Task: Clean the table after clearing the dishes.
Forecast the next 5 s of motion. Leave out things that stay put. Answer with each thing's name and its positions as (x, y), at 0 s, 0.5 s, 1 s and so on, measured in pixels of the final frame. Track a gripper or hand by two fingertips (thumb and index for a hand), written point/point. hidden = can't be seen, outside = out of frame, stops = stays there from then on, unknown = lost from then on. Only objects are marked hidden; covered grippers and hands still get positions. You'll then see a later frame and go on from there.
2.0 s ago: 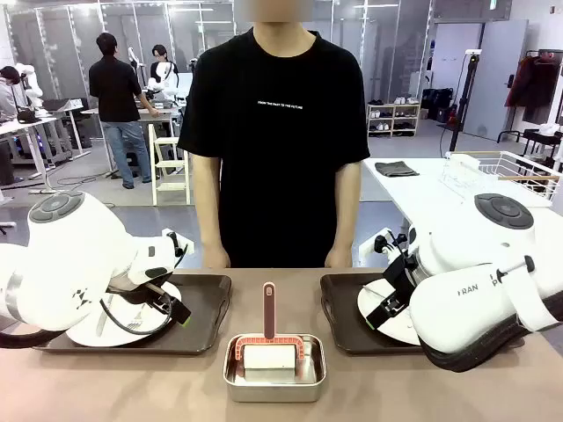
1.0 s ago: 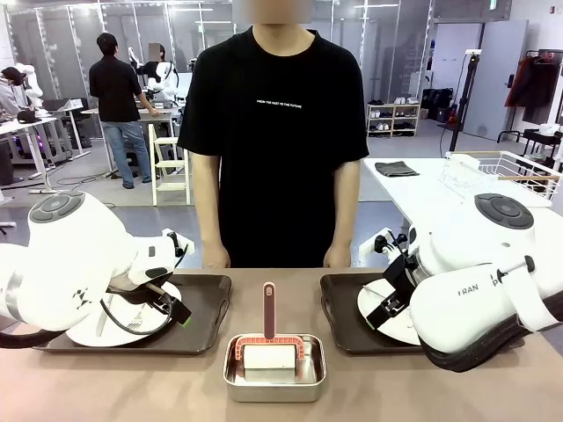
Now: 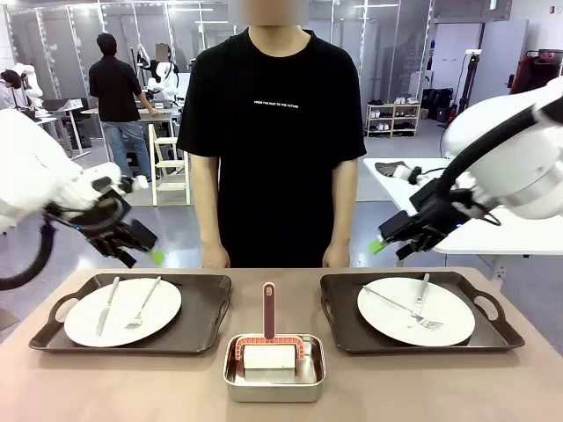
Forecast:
dark serving tray: (419, 312) (419, 312) (419, 312) (419, 312) (419, 312) (419, 312) (419, 312) (418, 311) (405, 265) (398, 222) (411, 189)
white plate: (416, 311) (416, 311) (416, 311) (416, 311) (416, 311) (416, 311) (416, 311) (414, 310) (406, 262) (400, 217) (407, 186)
silver fork: (405, 308) (405, 308) (405, 308) (405, 308) (405, 308) (405, 308) (405, 308) (404, 307) (398, 258) (395, 212) (402, 184)
silver table knife: (421, 296) (421, 296) (421, 296) (421, 296) (421, 296) (421, 296) (421, 296) (420, 295) (412, 252) (406, 212) (406, 187)
hand on the left: (226, 272)/(217, 280) (227, 272)/(218, 280) (228, 272)/(219, 280) (229, 272)/(220, 280) (231, 272)/(223, 280) (260, 261)/(254, 271) (321, 277)/(315, 292) (326, 287)/(318, 296) (333, 257)/(325, 266) (348, 228)/(341, 237) (393, 200)/(387, 208)
hand on the right: (325, 271)/(333, 280) (326, 271)/(334, 280) (327, 271)/(335, 280) (329, 271)/(337, 280) (331, 271)/(339, 280) (352, 264)/(361, 269) (463, 276)/(476, 280) (454, 280)/(470, 280) (417, 236)/(428, 235) (385, 196)/(392, 194) (376, 172)/(379, 171)
robot's left gripper: (157, 260)/(132, 263) (77, 231)/(66, 258) outside outside stops
robot's right gripper: (400, 257)/(375, 249) (467, 259)/(462, 226) (535, 263)/(535, 223) outside stops

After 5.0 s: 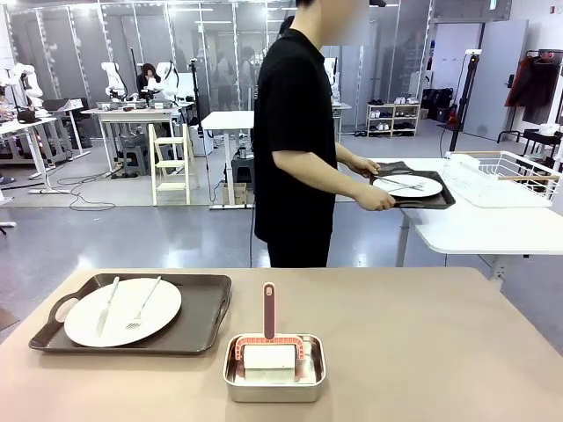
dark serving tray: (411, 189) (418, 186) (424, 190) stops
white plate: (407, 186) (413, 184) (420, 187) stops
silver fork: (402, 184) (407, 182) (414, 185) (415, 186) (415, 186) (415, 186) (415, 186) (415, 186) (423, 170) hidden hidden
silver table knife: (406, 187) (410, 185) stops
dark gray cloth: (396, 169) (396, 169) (396, 169) (396, 169) (396, 169) (396, 169) (396, 169) (396, 167) (400, 151) hidden hidden
hand on the left: (393, 200)/(387, 208) (412, 196)/(406, 204) (421, 199)/(415, 207) (421, 200)/(414, 207) (341, 227)/(346, 234) (349, 209)/(357, 213) (386, 191)/(379, 200) (421, 186)/(417, 193) (417, 173)/(411, 180) outside outside
hand on the right: (376, 172)/(379, 171) (377, 171)/(381, 168) outside outside (368, 172)/(370, 170) (382, 160)/(387, 158) (389, 162)/(396, 159) outside (391, 145)/(404, 138) outside outside
robot's right gripper: outside outside outside (502, 232)/(502, 209) (427, 249)/(431, 247) (418, 255)/(422, 255) (411, 248)/(417, 256) (327, 237)/(336, 251) (298, 248)/(308, 261) (287, 263)/(291, 278) (276, 283)/(277, 300)

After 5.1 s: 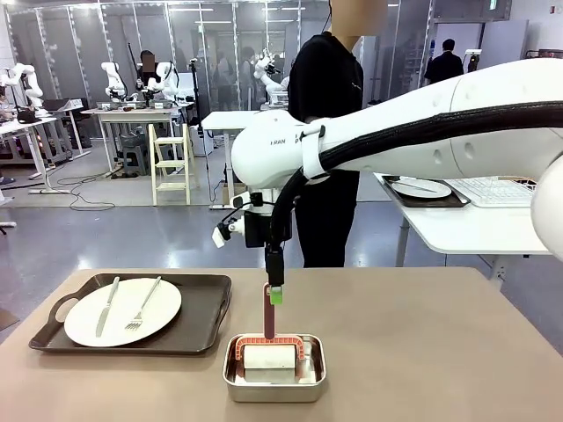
pink lint roller: (269, 334) (269, 334) (269, 334) (269, 334) (269, 334) (269, 334) (269, 333) (269, 320) (274, 303) (288, 292) (319, 282)
silver table knife: (413, 186) hidden hidden hidden hidden hidden (413, 186) (413, 186) (414, 186) (416, 176) (417, 136)
hand on the left: outside outside outside outside outside outside outside outside (427, 179)/(419, 185) (413, 174)/(406, 180) (409, 141)/(404, 149)
robot's right gripper: (275, 287)/(276, 304) (272, 297)/(271, 315) (272, 306)/(271, 322) (272, 313)/(271, 321) (272, 318)/(272, 318) (272, 317)/(272, 319) (272, 315)/(271, 319) (272, 301)/(271, 305) (276, 285)/(276, 289) (289, 272)/(289, 275) (338, 260)/(336, 263)

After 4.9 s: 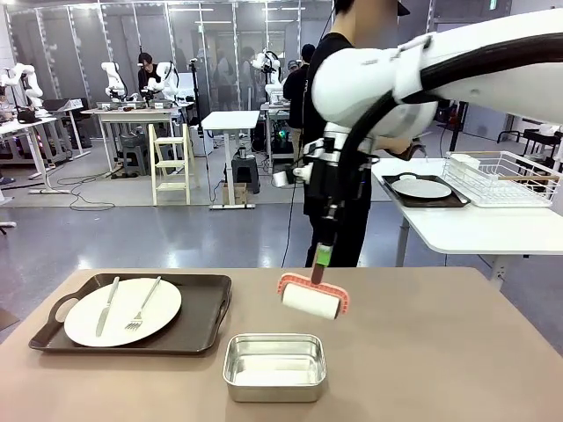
pink lint roller: (317, 282) (329, 284) (339, 284) (341, 282) (347, 294) (350, 306) (352, 312) (357, 313) (373, 314) (409, 316) (456, 318)
white plate: (421, 188) (421, 188) (421, 188) (421, 188) (421, 188) hidden hidden hidden (422, 187) (424, 183) (427, 163)
dark gray cloth: (406, 149) hidden hidden hidden hidden (386, 146) (387, 144) (388, 141) hidden (400, 147) (415, 146)
hand on the left: (409, 141)/(404, 149) outside outside outside outside (476, 115)/(476, 126) (479, 114)/(478, 125) outside (421, 178)/(418, 186) (428, 185)/(421, 190) (423, 164)/(416, 171)
hand on the right: outside outside outside outside outside outside outside outside outside (400, 134)/(412, 131) (411, 141)/(424, 139)
robot's right gripper: (327, 260)/(325, 263) (360, 269)/(357, 272) (352, 266)/(348, 268) (357, 265)/(352, 266) (363, 284)/(354, 281) (367, 298)/(358, 295) (367, 301)/(359, 297) (374, 303)/(366, 298) (389, 304)/(381, 299) (430, 306)/(422, 301) (480, 307)/(471, 302)

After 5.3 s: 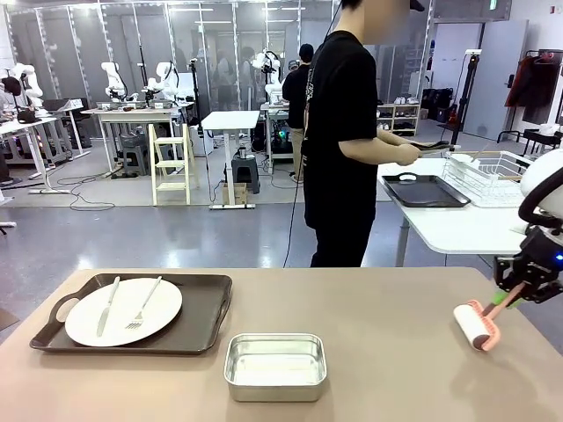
pink lint roller: (485, 318) (509, 319) (530, 316) (535, 290) (537, 280) (537, 280) (537, 280) (533, 276) (473, 245) (376, 235) (300, 277)
white plate: (428, 150) (432, 149) (430, 145) (427, 148) (417, 151) (415, 151) (415, 148) (413, 141) (425, 126) (479, 120) (516, 143)
dark gray cloth: (424, 146) (422, 148) (430, 142) (421, 146) (424, 151) (414, 151) (417, 146) (410, 146) (394, 147) hidden hidden
hand on the left: (421, 151)/(413, 159) (431, 149)/(424, 156) (432, 146)/(424, 153) (428, 147)/(420, 154) (418, 145)/(411, 153) (417, 145)/(409, 153) (417, 143)/(409, 151) (417, 135)/(410, 144) (432, 117)/(427, 127) outside (530, 124)/(534, 132)
hand on the right: (417, 145)/(432, 144) (412, 146)/(424, 147) (418, 142)/(431, 140) (407, 141)/(419, 143) (415, 145)/(429, 146) (405, 143)/(418, 145) (410, 141)/(424, 143) (404, 142)/(418, 143) (390, 143)/(402, 143) outside outside
robot's right gripper: (506, 307)/(496, 302) (539, 304)/(528, 300) (551, 297)/(539, 295) (556, 257)/(544, 256) (554, 260)/(542, 258) (554, 259)/(542, 258) (554, 259)/(542, 258) (554, 259)/(542, 258) (489, 219)/(479, 221) (392, 208)/(387, 213) (304, 256)/(303, 262)

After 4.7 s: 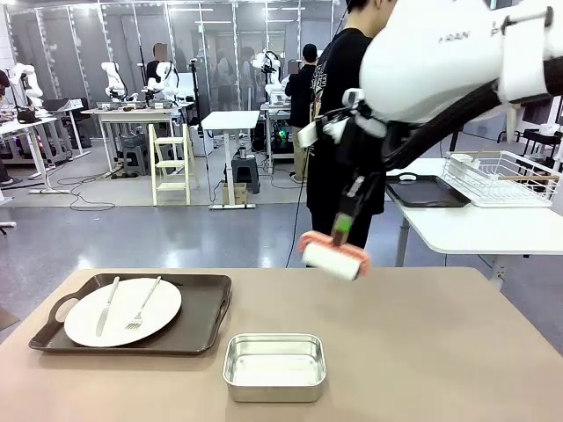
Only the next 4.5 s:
pink lint roller: (337, 241) (287, 291) (282, 302) (281, 319) (272, 337) stops
white plate: (510, 120) (519, 152) (523, 161) (524, 165) stops
hand on the left: outside (530, 124)/(534, 132) outside (416, 179)/(407, 186) (352, 216)/(345, 224) (360, 204)/(353, 209) (358, 208)/(351, 215) (319, 215)/(313, 223) (280, 222)/(274, 231) (241, 229)/(236, 239)
robot's right gripper: (349, 222)/(345, 227) (292, 276)/(292, 284) (287, 286)/(288, 294) (287, 297)/(288, 305) (273, 319)/(273, 327) (273, 319)/(272, 326) (275, 319)/(273, 326) (277, 316)/(275, 322) (277, 319)/(275, 326) (281, 301)/(276, 328)

